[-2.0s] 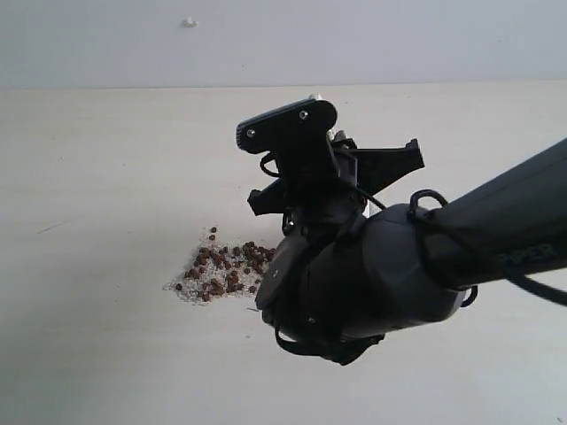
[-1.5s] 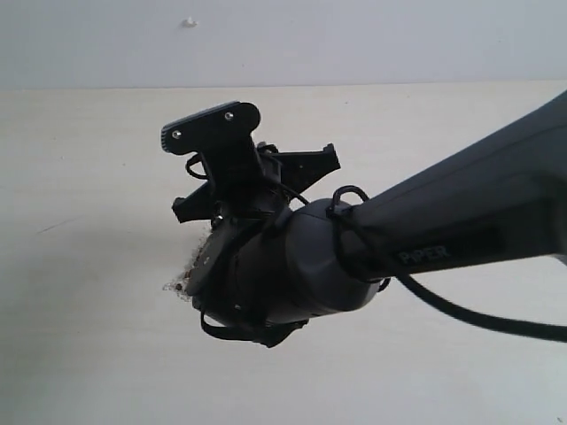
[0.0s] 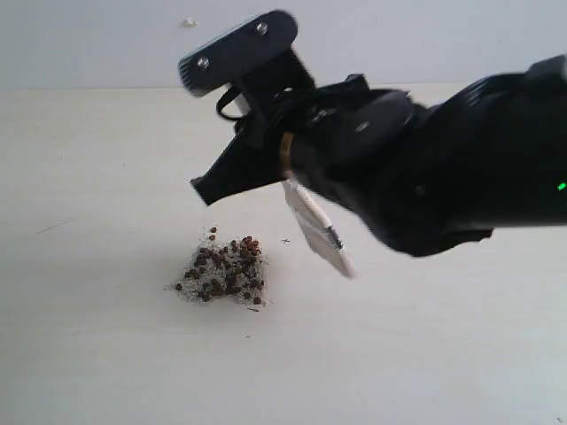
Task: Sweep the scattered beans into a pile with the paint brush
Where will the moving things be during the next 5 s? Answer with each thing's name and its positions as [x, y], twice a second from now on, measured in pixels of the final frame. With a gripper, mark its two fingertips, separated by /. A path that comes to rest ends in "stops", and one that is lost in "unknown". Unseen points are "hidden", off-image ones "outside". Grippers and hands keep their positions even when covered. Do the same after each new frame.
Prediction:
wooden paint brush: [306, 208] [288, 171] [207, 132] [178, 148] [196, 186] [200, 153] [226, 118] [287, 140] [349, 203] [432, 229] [356, 259]
robot's right gripper: [243, 129]/[253, 122] [208, 123]/[214, 113] [78, 116]/[80, 103] [133, 116]/[135, 106] [156, 161]/[157, 153] [148, 139]/[149, 130] [207, 29]/[214, 25] [267, 81]/[275, 82] [265, 59]/[274, 57] [425, 58]/[436, 50] [293, 180]/[301, 181]

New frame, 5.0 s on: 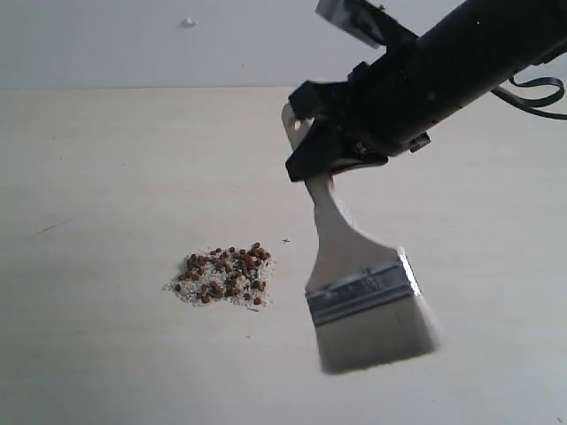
wooden paint brush: [356, 259] [315, 264] [328, 292] [337, 291] [338, 297] stops
robot's right gripper: [293, 180]/[301, 181] [291, 188]/[299, 192] [305, 223]/[312, 226] [309, 216]/[328, 222] [362, 160]/[370, 160] [538, 141]/[538, 141] outside outside outside outside outside

